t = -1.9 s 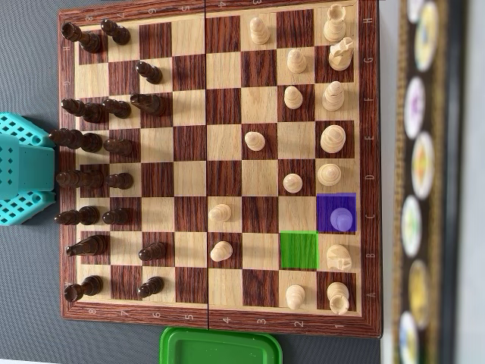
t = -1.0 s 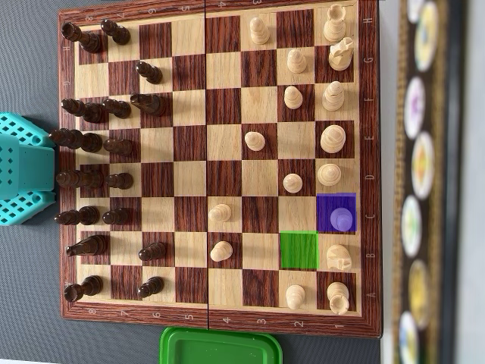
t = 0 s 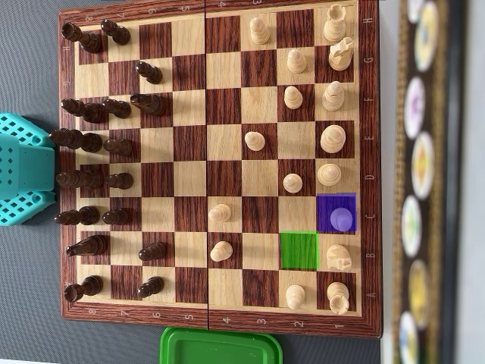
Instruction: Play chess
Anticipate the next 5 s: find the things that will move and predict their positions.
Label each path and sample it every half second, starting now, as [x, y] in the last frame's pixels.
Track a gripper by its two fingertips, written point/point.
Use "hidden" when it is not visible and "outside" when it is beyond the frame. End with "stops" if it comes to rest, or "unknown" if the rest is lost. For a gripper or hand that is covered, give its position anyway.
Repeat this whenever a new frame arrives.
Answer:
gripper: outside outside outside outside outside outside [95, 153]/[95, 173] [183, 168]/[181, 186] [279, 184]/[276, 202] [327, 202]/[324, 219] [342, 209]/[339, 226]

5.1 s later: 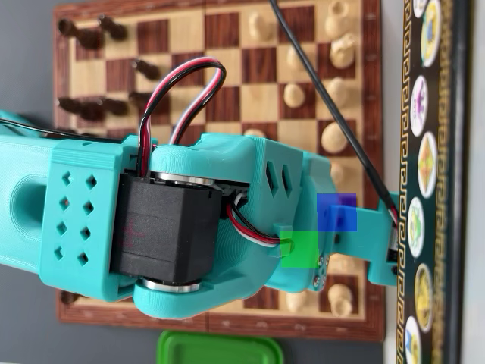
gripper: [342, 209]/[339, 226] [358, 211]/[355, 227] [360, 211]/[357, 227] [365, 217]/[362, 234] [363, 217]/[361, 233] [359, 216]/[357, 231] [359, 216]/[358, 223] [358, 217]/[357, 223] [341, 215]/[340, 221] [308, 224]/[307, 230] [292, 259]/[291, 265]

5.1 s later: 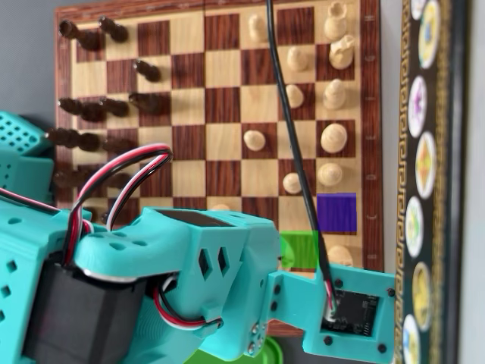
white chess bishop: [283, 256] [289, 254] [294, 249] [299, 248] [302, 253] stops
gripper: [296, 260]/[294, 266] [302, 262]/[301, 267] [306, 249]/[305, 255] [308, 250]/[307, 255] [317, 252]/[316, 257] [317, 252]/[316, 257] [317, 251]/[316, 261] [317, 251]/[314, 271] [302, 251]/[299, 273] [244, 242]/[241, 264] [156, 225]/[151, 250]

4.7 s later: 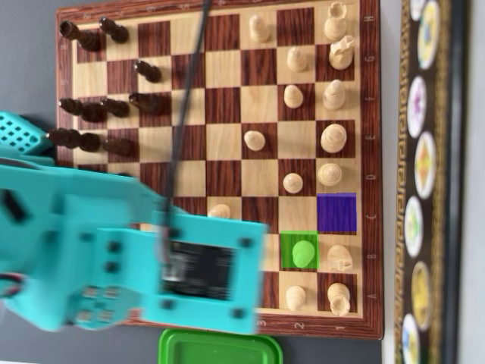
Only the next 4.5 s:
gripper: [206, 233]/[202, 258] [133, 222]/[128, 249] [121, 179]/[116, 212] outside outside outside outside outside stops

